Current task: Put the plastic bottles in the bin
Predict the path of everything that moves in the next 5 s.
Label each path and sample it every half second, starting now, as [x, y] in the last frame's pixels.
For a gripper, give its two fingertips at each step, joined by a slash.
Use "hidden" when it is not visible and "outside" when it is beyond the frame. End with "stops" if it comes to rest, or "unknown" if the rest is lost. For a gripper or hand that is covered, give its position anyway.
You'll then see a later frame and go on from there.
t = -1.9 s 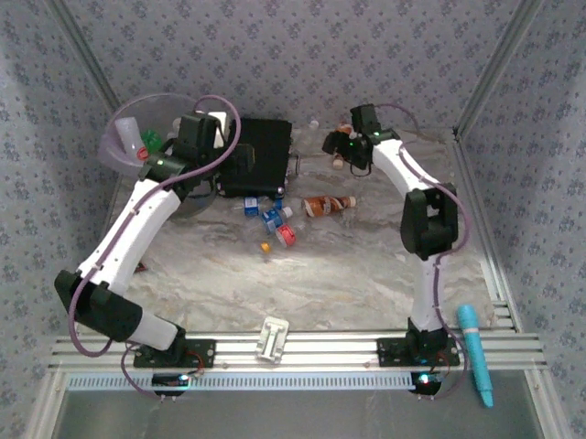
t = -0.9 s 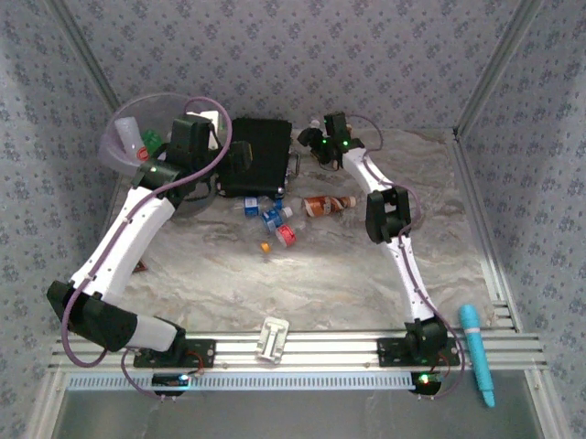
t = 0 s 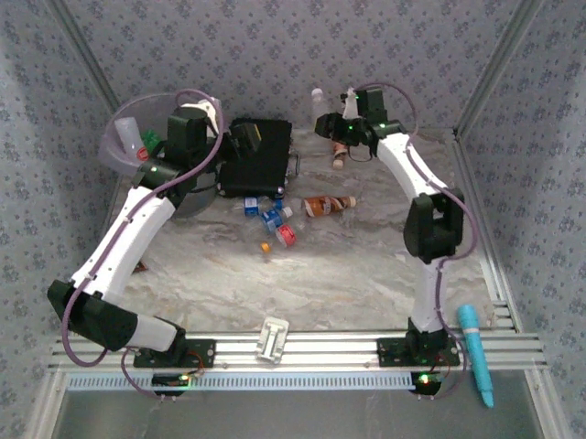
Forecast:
clear bottle with white cap: [320, 112] [306, 144] [301, 140] [295, 137] [275, 129] [194, 100] [151, 114] [141, 148] [144, 160] hidden hidden
robot's left gripper: [224, 141]/[253, 133] [261, 133]/[283, 118] [278, 134]/[295, 120] [282, 132]/[292, 123] [279, 122]/[286, 116] [190, 79]/[197, 71] [114, 96]/[125, 89] [125, 143]/[137, 140] [126, 156]/[148, 151] [129, 152]/[164, 146] [139, 131]/[179, 129]
robot's right gripper: [317, 128]/[328, 133] [312, 165]/[322, 162] [298, 171]/[307, 165] [296, 165]/[306, 159] [292, 162]/[308, 153] [317, 160]/[335, 155] [335, 183]/[353, 182] [342, 186]/[361, 185] [352, 170]/[372, 179] [333, 157]/[355, 166] [331, 160]/[355, 169]

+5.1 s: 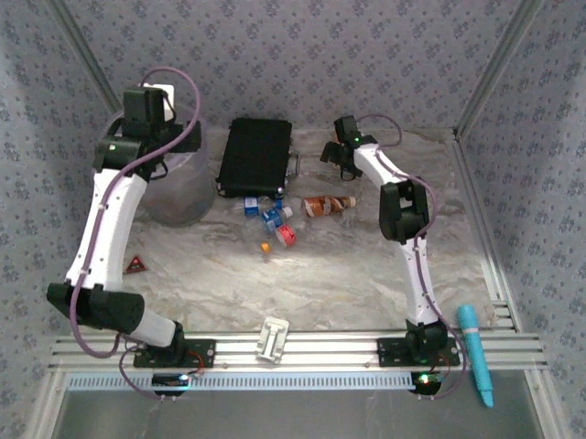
brown coffee bottle: hidden hidden [349, 134] [339, 124] [309, 130] [262, 119] [202, 98] [165, 95] [161, 119] [158, 143] [158, 158]
robot's left gripper: [147, 129]/[189, 130] [200, 139]/[239, 141] [231, 138]/[265, 135] [270, 135]/[294, 121] [296, 140]/[315, 124] [298, 124]/[309, 114] [236, 80]/[249, 71] [128, 100]/[146, 91] [130, 149]/[149, 143] [128, 160]/[152, 152] [116, 138]/[143, 130]
robot's right gripper: [330, 158]/[354, 168] [339, 160]/[352, 166] [344, 162]/[352, 165] [336, 157]/[344, 158] [307, 166]/[315, 165] [296, 162]/[310, 157] [305, 155]/[331, 146] [326, 181]/[351, 178] [336, 186]/[361, 185] stops

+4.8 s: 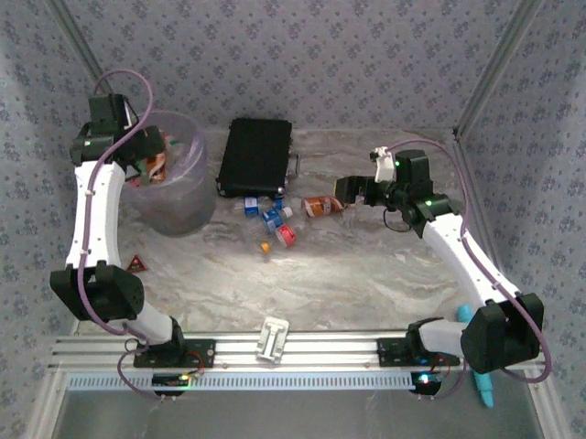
brown coffee bottle: [327, 206] [327, 206] [327, 206] [327, 206] [327, 206] [331, 207] [334, 194] [333, 180] [322, 175] [306, 165] [224, 131]
robot's left gripper: [118, 153]/[152, 142] [135, 142]/[151, 137] [152, 146]/[167, 142] [149, 132]/[180, 126] [177, 134]/[214, 135] [220, 156]/[254, 159] [260, 161]/[292, 162] [294, 174]/[320, 173] [310, 183]/[332, 181] [315, 181]/[330, 178] [282, 154]/[296, 150]
robot's right gripper: [337, 186]/[362, 186] [344, 187]/[369, 191] [343, 212]/[364, 227] [333, 198]/[347, 218] [330, 190]/[343, 210] [335, 192]/[343, 204] [346, 177]/[352, 186] [336, 161]/[342, 167] [323, 157]/[329, 163] [321, 151]/[330, 161] [345, 137]/[361, 154]

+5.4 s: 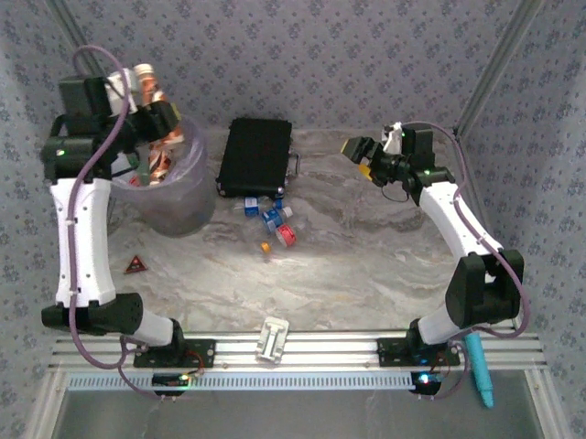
brown coffee bottle: [158, 104] [162, 123] [169, 138] [178, 150] stops
red-label bottle with yellow cap: [286, 234] [286, 234] [286, 234] [286, 234] [286, 234] [286, 234] [289, 233] [295, 228] [295, 206] [214, 163] [154, 143]
robot's left gripper: [156, 122]/[174, 115] [151, 140]/[169, 136] [153, 146]/[180, 143] [157, 138]/[185, 136] [206, 145]/[234, 151] [265, 219]/[289, 226] [281, 227]/[306, 238] [286, 231]/[306, 239] [300, 214]/[317, 221] [224, 138]/[246, 139] [111, 140]/[134, 133]
robot's right gripper: [343, 150]/[359, 167] [342, 158]/[358, 173] [340, 163]/[357, 178] [319, 185]/[341, 199] [298, 218]/[319, 235] [326, 201]/[344, 221] [357, 192]/[374, 213] [361, 196]/[378, 217] [365, 197]/[383, 218] [363, 195]/[381, 215] [358, 198]/[377, 217]

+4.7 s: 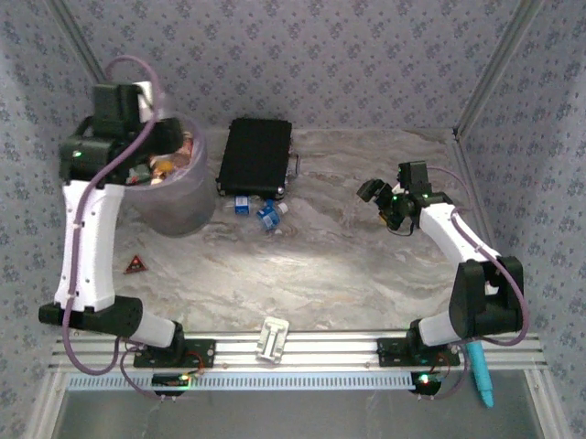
red-label bottle with yellow cap: [159, 144] [151, 143] [142, 143] [135, 144] [135, 144] [135, 144] [135, 144] [135, 144] [135, 144] [136, 143] [136, 137]
blue-label bottle with white cap: [265, 220] [265, 220] [265, 220] [265, 220] [265, 220] [265, 220] hidden hidden [165, 133] [129, 145] [132, 155]
robot's left gripper: [152, 136]/[176, 132] [115, 136]/[136, 129] [111, 134]/[139, 127] [133, 129]/[163, 126] [227, 180]/[256, 190] [257, 216]/[283, 228] [263, 221]/[281, 229] [269, 193]/[287, 199] [157, 124]/[181, 121] [99, 151]/[120, 142] [114, 162]/[134, 153]

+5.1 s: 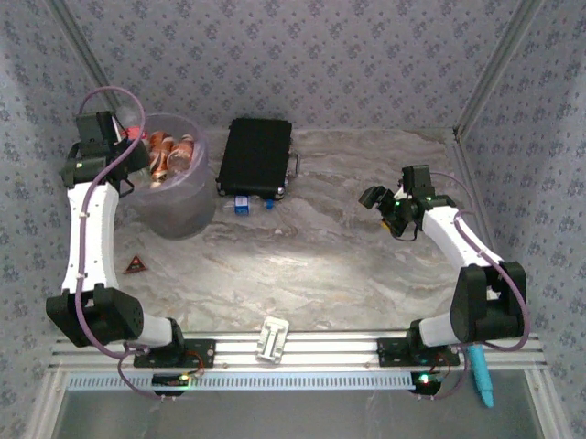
robot's left gripper: [113, 163]/[137, 153] [98, 135]/[126, 126] [124, 158]/[140, 153] [114, 147]/[138, 140] [177, 128]/[211, 132] [254, 191]/[285, 191] [249, 212]/[271, 191] [240, 217]/[256, 193] [242, 217]/[254, 198] [245, 214]/[256, 200] [253, 198]/[271, 186]
robot's right gripper: [363, 203]/[382, 222] [360, 204]/[379, 223] [360, 204]/[379, 223] [359, 204]/[378, 223] [358, 202]/[377, 220] [363, 199]/[382, 218] [375, 204]/[393, 223] [379, 208]/[397, 228] [383, 211]/[402, 232] stops

